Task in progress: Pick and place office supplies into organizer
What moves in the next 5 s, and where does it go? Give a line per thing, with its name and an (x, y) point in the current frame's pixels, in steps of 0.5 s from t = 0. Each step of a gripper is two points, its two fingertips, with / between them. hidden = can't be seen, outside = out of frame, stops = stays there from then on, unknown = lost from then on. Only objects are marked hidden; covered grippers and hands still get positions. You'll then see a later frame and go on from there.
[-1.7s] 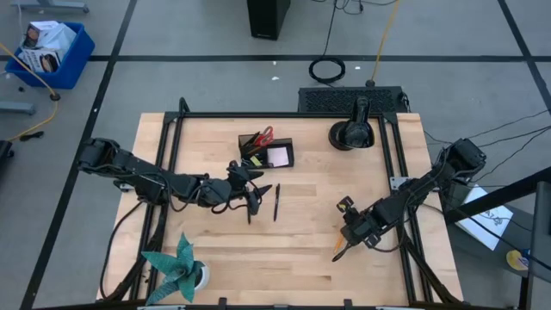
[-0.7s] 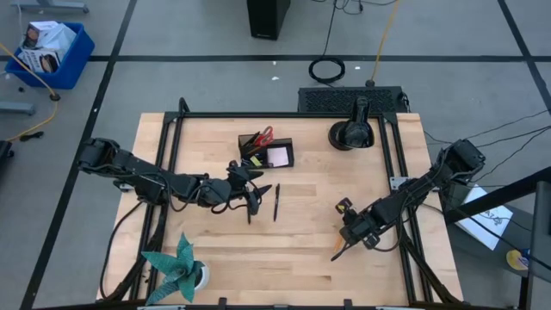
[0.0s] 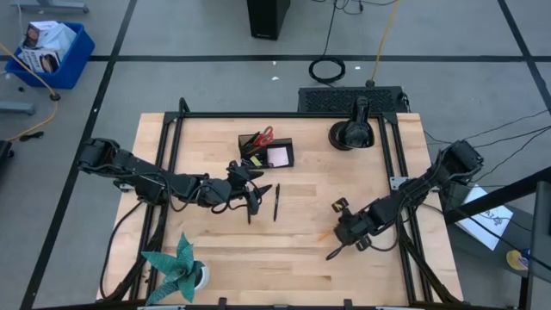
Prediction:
orange pencil: (336, 229) (325, 232) (314, 236) (305, 242) (299, 250) (298, 251) (298, 251) (298, 251) (298, 251) (297, 244) (299, 245)
robot's left gripper: (265, 173)/(272, 185) (267, 175)/(274, 186) (273, 201)/(277, 205) (282, 208)/(286, 207) (299, 222)/(303, 223) (298, 226)/(299, 232) (298, 229)/(297, 239) (298, 223)/(299, 234) (298, 227)/(298, 238) (297, 228)/(298, 239) (296, 233)/(297, 241)
robot's right gripper: (338, 226)/(337, 226) (330, 227)/(330, 227) (316, 230)/(316, 230) (309, 239)/(309, 239) (311, 244)/(311, 244) (316, 253)/(315, 251) (320, 236)/(316, 229) (320, 235)/(317, 229) (313, 239)/(310, 233) stops

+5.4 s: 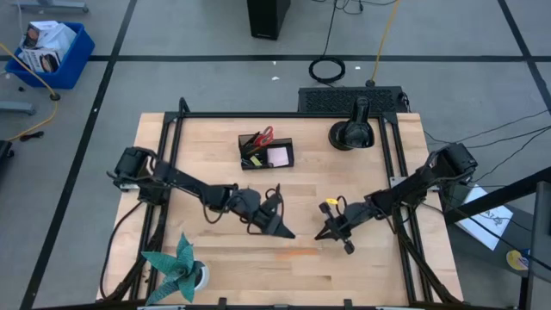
orange pencil: (301, 252) (303, 279) (303, 287) (302, 294) (301, 294) (303, 294) (302, 294) (300, 290) (292, 271) (288, 260) (288, 259)
robot's left gripper: (291, 236)/(295, 238) (287, 233)/(291, 237) (290, 228)/(293, 235) (293, 225)/(296, 233) (295, 223)/(298, 232) (296, 223)/(298, 232) (295, 223)/(297, 233) (295, 223)/(297, 233) (295, 223)/(297, 233) (286, 235)/(289, 243) (278, 234)/(284, 241)
robot's right gripper: (314, 239)/(314, 239) (323, 253)/(322, 252) (332, 280)/(330, 275) (324, 301)/(319, 287) (324, 300)/(320, 286) (326, 296)/(323, 283) (324, 290)/(322, 283) (323, 282)/(323, 282) (314, 260)/(314, 259) (313, 251)/(313, 250) (311, 250)/(311, 249)

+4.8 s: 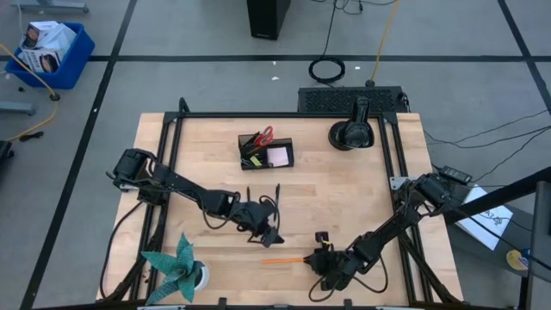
robot's right gripper: (311, 251)/(311, 250) (309, 251)/(309, 250) (309, 256)/(309, 254) (307, 261)/(307, 256) (308, 261)/(307, 252) (305, 258)/(305, 248) (305, 259)/(305, 253) (306, 257)/(306, 256) stops

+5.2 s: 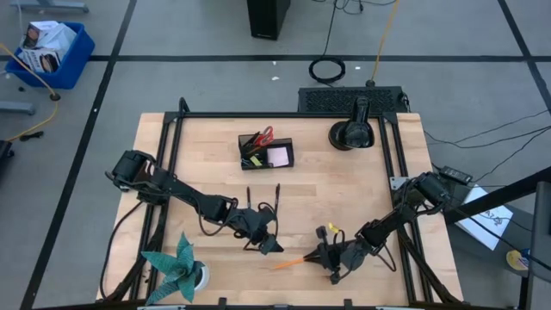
orange pencil: (295, 261) (291, 263) (288, 257) (288, 257) (287, 255) (287, 255) (293, 247) (299, 240) (305, 232) stops
robot's left gripper: (278, 244)/(283, 250) (274, 249)/(280, 255) (273, 256)/(280, 261) (273, 260)/(279, 266) (275, 262)/(277, 264) (277, 263)/(277, 263) (277, 263)/(277, 263) (284, 249)/(284, 250) (293, 244)/(293, 245) stops
robot's right gripper: (305, 260)/(304, 259) (302, 260)/(302, 259) (298, 256)/(298, 255) (296, 256)/(296, 255) (296, 254)/(295, 254) (296, 254)/(295, 253) (302, 257)/(302, 249) (318, 246)/(316, 236) (335, 225)/(334, 216) (334, 235)/(329, 222) (322, 229)/(319, 215)

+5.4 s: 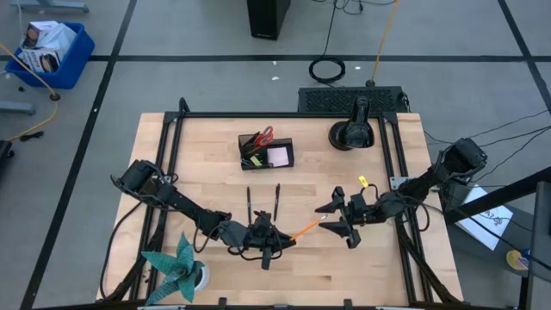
orange pencil: (307, 229) (306, 228) (305, 226) (302, 221) (293, 200) (284, 179) (276, 161) (271, 155) (265, 150) (261, 146) (261, 146)
robot's left gripper: (296, 241)/(296, 243) (296, 242)/(296, 244) (296, 236)/(296, 239) (291, 232)/(293, 245) (257, 214)/(260, 227) (241, 199)/(243, 214) (236, 191)/(238, 206) stops
robot's right gripper: (319, 225)/(315, 212) (318, 220)/(317, 218) (318, 218)/(318, 217) (316, 216)/(316, 215) (309, 208)/(309, 207) (291, 183)/(292, 181) (279, 158)/(279, 157) (262, 143)/(262, 142) (254, 134)/(255, 133) (253, 139)/(254, 134) (252, 147)/(254, 136)

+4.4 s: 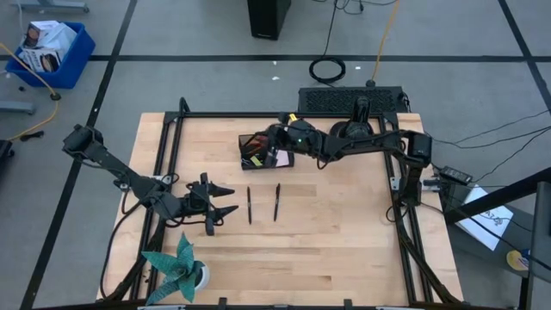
robot's right gripper: (254, 136)/(255, 133) (251, 143)/(254, 132) (261, 151)/(263, 141) (267, 152)/(269, 141) (264, 152)/(266, 141) (261, 150)/(262, 142) (255, 147)/(255, 146) (258, 148)/(258, 145) (254, 145)/(255, 137) stops

